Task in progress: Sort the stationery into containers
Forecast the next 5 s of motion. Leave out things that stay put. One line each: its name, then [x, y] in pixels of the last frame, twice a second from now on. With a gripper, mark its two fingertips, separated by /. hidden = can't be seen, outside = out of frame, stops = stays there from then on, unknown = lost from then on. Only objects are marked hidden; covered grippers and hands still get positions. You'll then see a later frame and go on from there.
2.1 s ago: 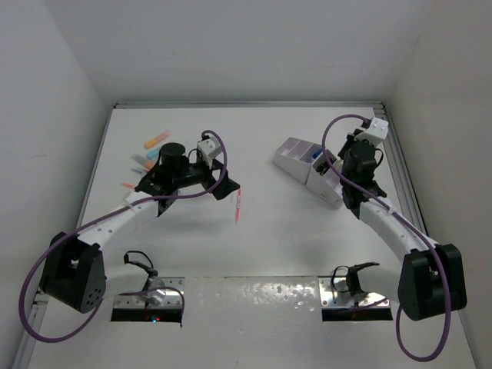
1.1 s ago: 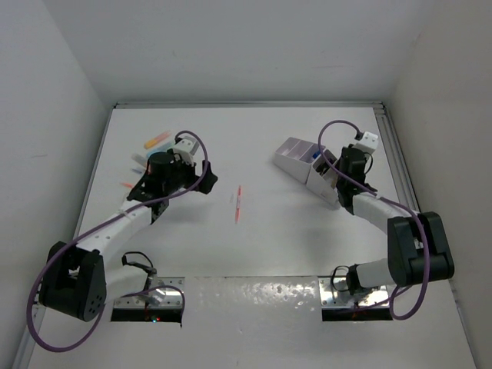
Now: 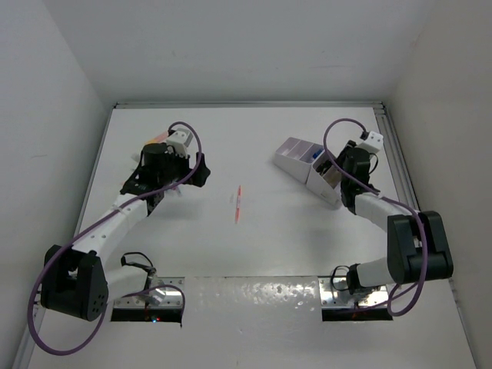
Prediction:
orange pen: [238, 204] [238, 204] [238, 204] [238, 204] [238, 204] [238, 204] [238, 204] [240, 204] [245, 199] [222, 180] [172, 168]
robot's left gripper: [185, 163]/[209, 171] [186, 164]/[211, 173] [192, 171]/[215, 179] [205, 187]/[208, 187] [221, 191]/[222, 192] [237, 197]/[242, 200] [236, 206]/[242, 210] [238, 207]/[243, 210] [243, 207]/[245, 208] [242, 164]/[243, 164] [169, 183]/[171, 183]
robot's right gripper: [343, 152]/[351, 156] [345, 143]/[360, 149] [344, 146]/[346, 146] [343, 143]/[345, 144] [343, 152]/[346, 153] [344, 167]/[349, 168] [347, 171]/[353, 173] [351, 173]/[356, 175] [354, 175]/[360, 176] [321, 159]/[329, 159] [236, 176]/[247, 175]

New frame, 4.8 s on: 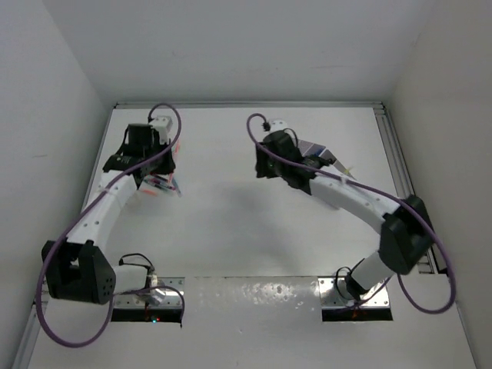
orange pen: [175, 161] [168, 180] [170, 182] [170, 182] [172, 182] [199, 182] [219, 174] [221, 168] stops
clear pen cap: [231, 198] [231, 198] [231, 198] [231, 198] [234, 201] [236, 156] [229, 140] [228, 139] [225, 141] stops
robot's left gripper: [174, 164]/[176, 164] [164, 183]/[166, 183] [167, 184]/[169, 184] [167, 183]/[169, 183] [169, 183]/[171, 183] [200, 187]/[202, 187] [217, 177]/[218, 178] stops
robot's right gripper: [258, 166]/[270, 165] [230, 191]/[241, 190] [231, 193]/[238, 192] [235, 193]/[238, 193] [238, 195]/[239, 195] [241, 140]/[242, 140] [231, 127]/[232, 127] [230, 127]/[230, 127] [227, 130]/[228, 130] stops

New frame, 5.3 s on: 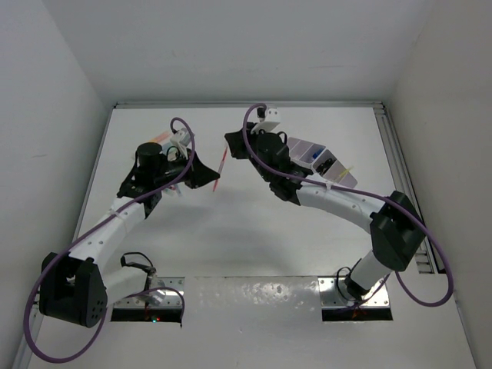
orange pen: [220, 168] [221, 170] [224, 168] [224, 169] [225, 204] [226, 204] [226, 187] [227, 171] [223, 164] [220, 156] [220, 159]
clear pen cap: [226, 145] [230, 149] [231, 148] [230, 149] [224, 185] [223, 185] [226, 168] [228, 151] [226, 143] [224, 135] [225, 138]
robot's left gripper: [218, 174]/[219, 175] [219, 173]/[220, 174] [221, 170]/[222, 170] [221, 170]/[222, 170] [218, 153]/[218, 153] [214, 158]/[218, 161] [219, 173]/[230, 182] [228, 177]/[233, 182] [228, 178]/[230, 179] [223, 158]/[225, 160] [224, 167]/[225, 168]
robot's right gripper: [228, 134]/[228, 134] [231, 141]/[232, 141] [233, 140]/[233, 140] [231, 142]/[231, 142] [218, 187]/[218, 187] [233, 176]/[233, 176] [236, 145]/[236, 145] [230, 143]/[230, 143] [231, 148]/[232, 148] [231, 180]/[231, 180] [236, 141]/[250, 135]

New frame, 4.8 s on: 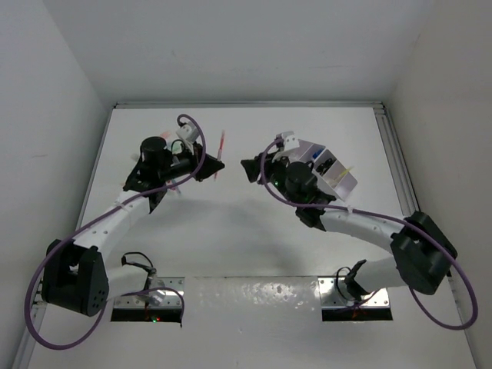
orange pen: [219, 155] [221, 161] [243, 157] [304, 144] [341, 167] [339, 178] [336, 180] [337, 178] hidden hidden hidden
clear pen cap: [223, 135] [226, 140] [251, 137] [315, 128] hidden hidden hidden hidden hidden hidden hidden
robot's left gripper: [223, 163]/[224, 164] [224, 167]/[226, 169] [224, 166]/[226, 169] [212, 163]/[229, 177] [202, 168]/[222, 178] [193, 168]/[215, 177] [179, 169]/[204, 173] [162, 167]/[172, 166] [133, 180]/[146, 173] [122, 189]/[136, 181] [126, 188]/[133, 184]
robot's right gripper: [242, 160]/[253, 157] [224, 142]/[238, 136] [219, 145]/[220, 145] [310, 130]/[311, 131] [357, 147]/[358, 148] [351, 159]/[352, 159] [339, 156]/[352, 163] [335, 134]/[353, 139] [308, 146]/[325, 148] [307, 153]/[324, 155] [308, 151]/[325, 153]

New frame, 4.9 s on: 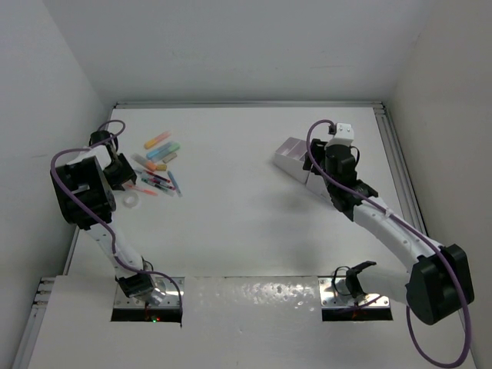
orange pen: [139, 188] [135, 192] [141, 172] [198, 153] [240, 144] [248, 150] [250, 149] [252, 151] [253, 153] [299, 159] [347, 169]
robot's left gripper: [125, 189]/[134, 184] [131, 185]/[132, 184] [135, 162]/[137, 161] [225, 124]/[226, 126] [252, 138]/[253, 140] [256, 141]/[257, 143] [258, 139]/[259, 141] [260, 141]/[261, 142] [259, 138]/[264, 149] [241, 135]/[254, 153] [180, 148]/[202, 154]
robot's right gripper: [307, 153]/[324, 155] [313, 148]/[330, 150] [295, 159]/[313, 157] [280, 158]/[298, 152] [260, 143]/[270, 138] [257, 135]/[265, 132] [259, 134]/[261, 133] [259, 133]/[261, 133] [260, 134]/[261, 133] [304, 131]/[305, 131] [366, 151]/[367, 151]

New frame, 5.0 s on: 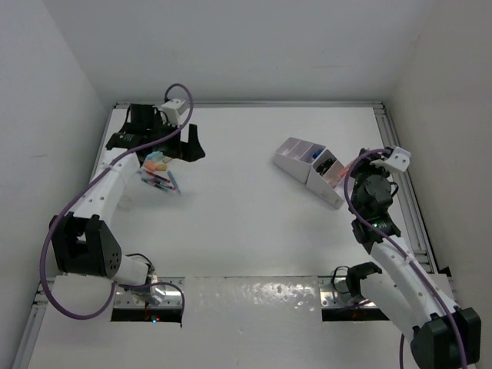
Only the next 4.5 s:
orange pen: [347, 168] [344, 176] [341, 177] stops
teal pen: [157, 186] [157, 186] [157, 186] [157, 186] [157, 187] [155, 190] [154, 196] [188, 171] [224, 157] [231, 160]
robot's left gripper: [183, 147]/[205, 154] [159, 155]/[184, 156] [145, 171]/[166, 163] [151, 187]/[159, 181] [151, 189]/[159, 184] [152, 190]/[156, 188] [150, 198]/[152, 196] [188, 147]/[190, 148] [227, 155]/[228, 157] [235, 159]/[236, 160]
robot's right gripper: [365, 150]/[366, 150] [361, 155]/[361, 155] [344, 160]/[359, 168] [338, 147]/[356, 153] [338, 150]/[356, 156] [343, 150]/[362, 157] [338, 155]/[358, 160] [284, 155]/[294, 153] [242, 144]/[255, 142] [236, 148]/[237, 148]

